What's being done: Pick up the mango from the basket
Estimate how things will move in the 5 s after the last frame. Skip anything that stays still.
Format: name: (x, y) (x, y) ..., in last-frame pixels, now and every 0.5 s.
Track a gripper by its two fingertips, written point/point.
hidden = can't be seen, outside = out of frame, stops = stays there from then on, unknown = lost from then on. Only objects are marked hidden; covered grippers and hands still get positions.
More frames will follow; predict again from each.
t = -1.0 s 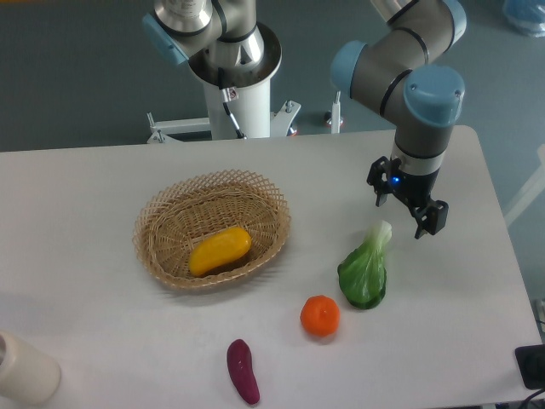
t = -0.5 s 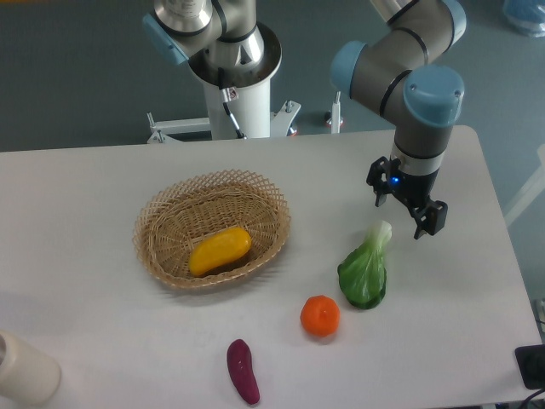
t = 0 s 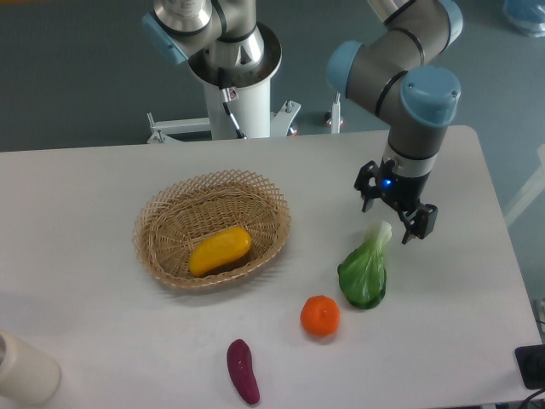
yellow mango: (220, 251) (220, 251) (220, 251) (220, 251) (220, 251) (220, 251) (219, 249) (219, 246) (233, 242) (265, 247) (298, 254)
gripper: (407, 239)/(370, 209) (342, 255)/(306, 225) (263, 251)/(234, 218) (232, 251)/(205, 217) (234, 255)/(208, 222) (233, 257)/(207, 223) (231, 262)/(206, 229) (225, 254)/(213, 239) (237, 243)/(224, 227) (280, 250)/(263, 235) (304, 261)/(286, 247)

